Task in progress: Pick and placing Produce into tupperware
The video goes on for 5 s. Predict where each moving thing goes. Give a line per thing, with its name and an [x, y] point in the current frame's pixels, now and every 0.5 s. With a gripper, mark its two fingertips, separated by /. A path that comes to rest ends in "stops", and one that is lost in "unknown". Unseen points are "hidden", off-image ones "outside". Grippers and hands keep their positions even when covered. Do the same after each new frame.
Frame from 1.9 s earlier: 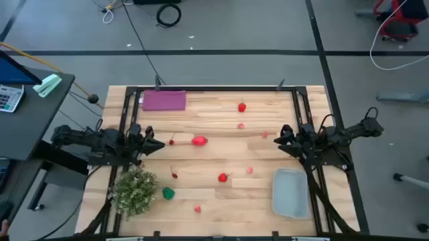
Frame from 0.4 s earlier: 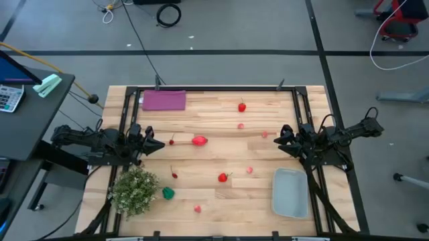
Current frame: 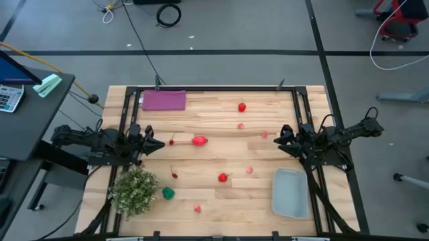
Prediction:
robot's left gripper: [165, 144]/[164, 146] [165, 142]/[164, 143] [165, 143]/[165, 144] [156, 131]/[156, 133] [152, 122]/[153, 124] stops
robot's right gripper: [278, 148]/[274, 142] [278, 148]/[274, 142] [278, 147]/[275, 138] [279, 137]/[278, 129] [247, 128]/[248, 119] [216, 143]/[217, 134] [230, 132]/[234, 125] [256, 136]/[263, 132] [261, 139]/[268, 135] [261, 136]/[268, 132] [260, 134]/[267, 131]

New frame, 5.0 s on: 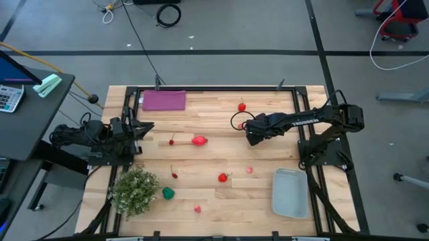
robot's left gripper: [154, 123]/[154, 125] [154, 123]/[154, 125] [154, 124]/[154, 125] [154, 124]/[154, 125] [154, 124]/[154, 125] [154, 123]/[154, 125] [150, 120]/[150, 122] [148, 119]/[148, 120] stops
robot's right gripper: [260, 134]/[267, 131] [259, 135]/[266, 132] [260, 134]/[265, 132] [260, 134]/[262, 134] [260, 150]/[261, 149] [280, 177]/[282, 177] [279, 178]/[284, 177] [273, 183]/[278, 182] [257, 181]/[261, 180] [245, 161]/[247, 157] [248, 171]/[251, 166]

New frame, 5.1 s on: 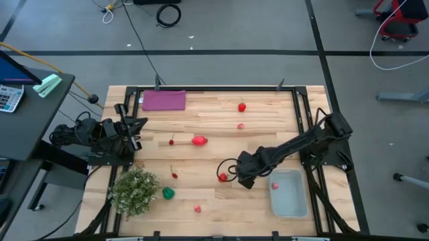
robot's right gripper: [248, 172]/[251, 167] [248, 172]/[252, 164] [252, 170]/[253, 168] [265, 183]/[268, 182] [281, 186]/[285, 184] [279, 181]/[287, 180] [260, 159]/[266, 157] [245, 132]/[250, 127] [239, 131]/[244, 126] [237, 129]/[242, 123] [234, 127]/[239, 123]

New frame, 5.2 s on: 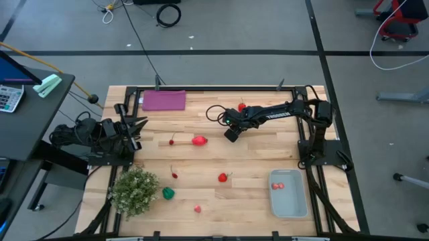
robot's left gripper: [147, 117]/[148, 120] [147, 117]/[148, 120] [146, 117]/[147, 120] [146, 117]/[147, 120] [145, 116]/[146, 119] [144, 115]/[145, 118] [139, 106]/[140, 111] [151, 119]/[152, 122] [162, 131]/[164, 134] [166, 128]/[171, 133] [167, 136]/[172, 143]
robot's right gripper: [235, 128]/[238, 124] [236, 125]/[236, 125] [254, 138]/[254, 138] [278, 186]/[279, 186] [279, 181]/[282, 179] [282, 189]/[287, 187] [265, 170]/[270, 167] [247, 147]/[252, 142] stops

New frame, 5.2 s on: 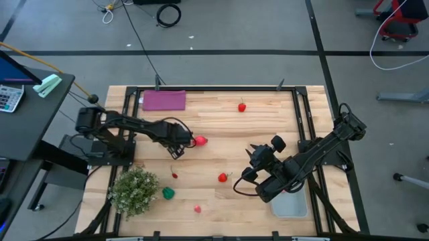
robot's left gripper: [169, 138]/[174, 145] [170, 139]/[174, 146] [171, 140]/[175, 147] [173, 140]/[177, 147] [175, 140]/[179, 146] [177, 142]/[178, 144] [196, 150]/[196, 151] [233, 164]/[233, 164] [267, 182]/[267, 182] [276, 192]/[275, 192] [277, 185]/[277, 186]
robot's right gripper: [246, 149]/[250, 145] [246, 149]/[250, 145] [246, 150]/[250, 145] [246, 150]/[250, 146] [246, 150]/[250, 146] [246, 150]/[250, 146] [245, 144]/[249, 139] [254, 131]/[258, 127] [259, 126]/[264, 121] [259, 126]/[264, 121] [257, 132]/[261, 128]

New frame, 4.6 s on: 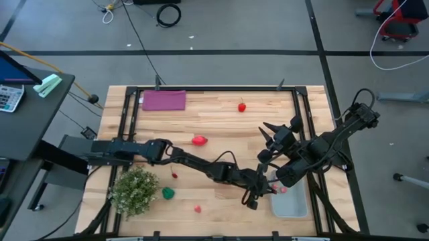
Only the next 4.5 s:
dark red cherry: [274, 191] [277, 185] [276, 183] stops
robot's left gripper: [275, 191]/[275, 191] [277, 186]/[277, 187] [276, 180]/[275, 184] [276, 176]/[274, 186] [245, 177]/[242, 185] [199, 183]/[198, 189] [174, 165]/[174, 170] [170, 169]/[170, 173] [173, 172]/[172, 176] [175, 173]/[174, 177]
robot's right gripper: [259, 127]/[263, 123] [257, 132]/[261, 128] [257, 132]/[261, 127] [257, 132]/[261, 127] [256, 135]/[260, 131] stops

